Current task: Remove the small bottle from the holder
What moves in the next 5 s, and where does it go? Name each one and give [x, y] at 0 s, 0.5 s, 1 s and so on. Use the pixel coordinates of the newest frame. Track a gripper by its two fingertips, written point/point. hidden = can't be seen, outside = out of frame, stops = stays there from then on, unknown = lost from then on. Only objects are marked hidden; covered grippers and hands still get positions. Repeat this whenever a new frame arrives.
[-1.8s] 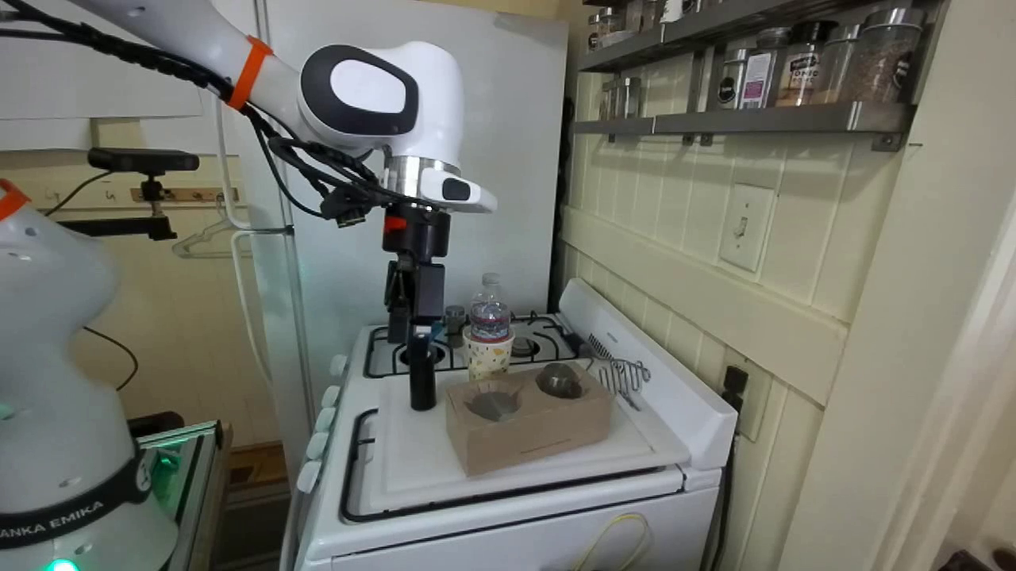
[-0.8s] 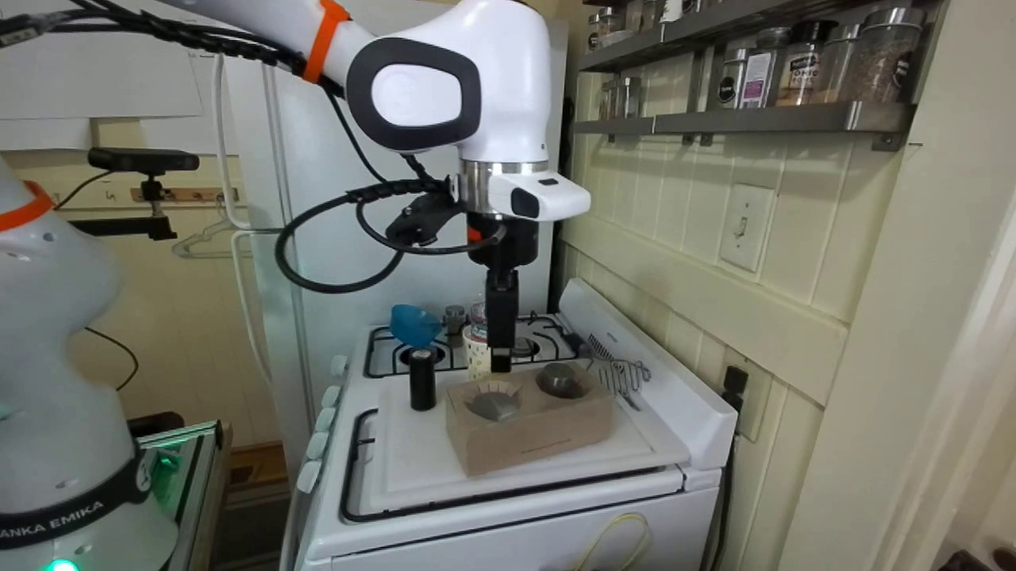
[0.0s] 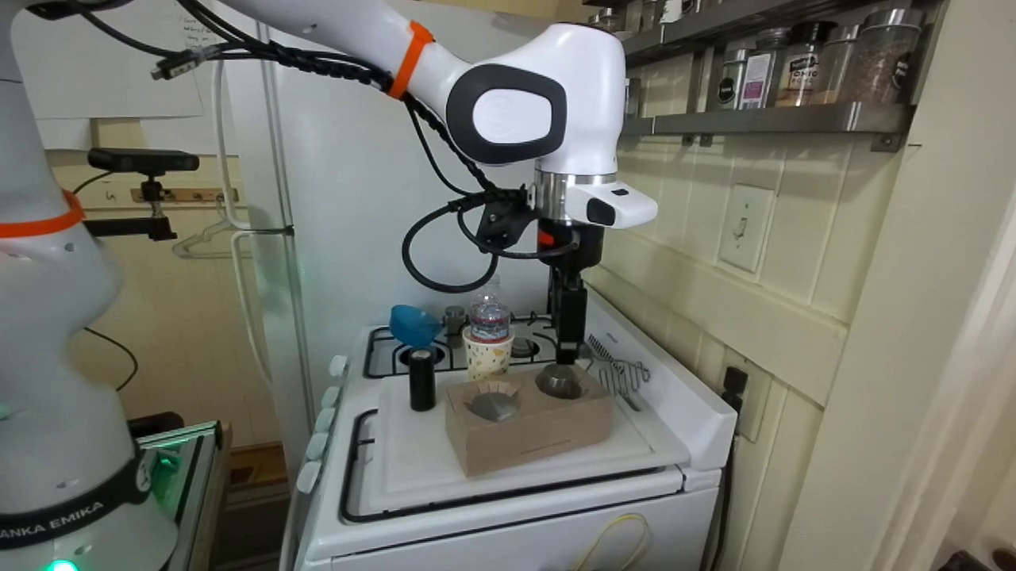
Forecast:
small glass spice bottle: [559, 401] [559, 401] [559, 401] [559, 401] [559, 401] [561, 399] [565, 380] [569, 353] [570, 337] [563, 353] [582, 373]
brown cardboard cup holder: [529, 417] [529, 417] [529, 417] [529, 417] [529, 417] [529, 417] [529, 417] [531, 416] [532, 416] [531, 417] [549, 422]
gripper: [566, 364]/[559, 329] [567, 361]/[556, 329] [560, 367]/[548, 336] [560, 382]/[552, 357] [565, 389]/[557, 365] [564, 389]/[558, 371] [574, 362]/[567, 345] [584, 322]/[576, 306] [566, 328]/[560, 312] [563, 346]/[557, 329] [586, 365]/[580, 348]

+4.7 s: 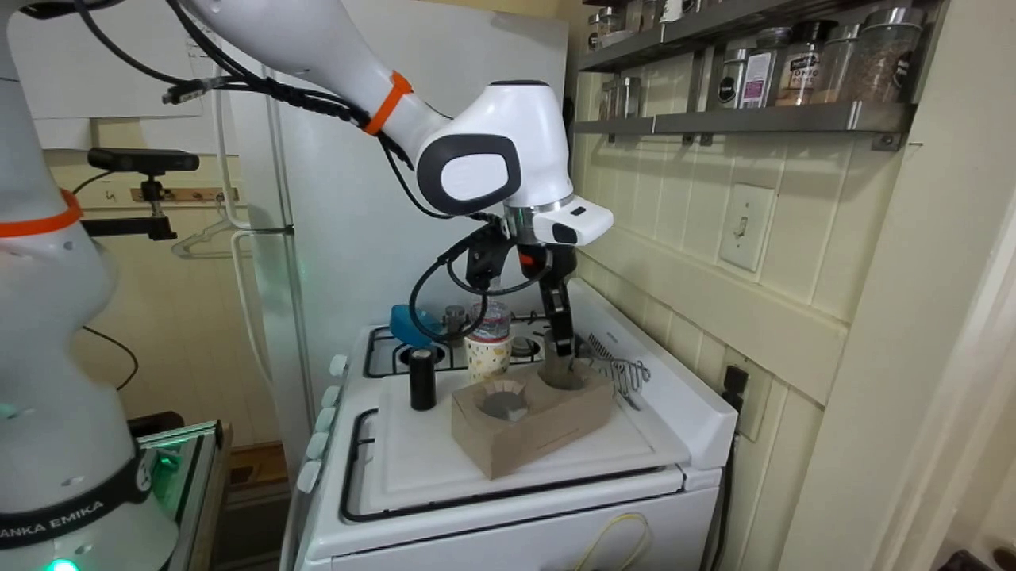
small glass spice bottle: [560, 360] [601, 383] [631, 391] [622, 380] [629, 356] [617, 307] [579, 290] [554, 320] [547, 343] [547, 352] [549, 357]
brown cardboard cup holder: [530, 417] [566, 425] [597, 429] stops
gripper: [565, 355]/[559, 337] [608, 378]/[602, 361] [637, 380]/[632, 364] [622, 370]/[619, 355] [629, 340]/[627, 327] [620, 291]/[617, 281] [580, 276]/[575, 266] [558, 316]/[554, 303] [553, 338]/[549, 323] [554, 347]/[550, 332] [556, 351]/[552, 336]

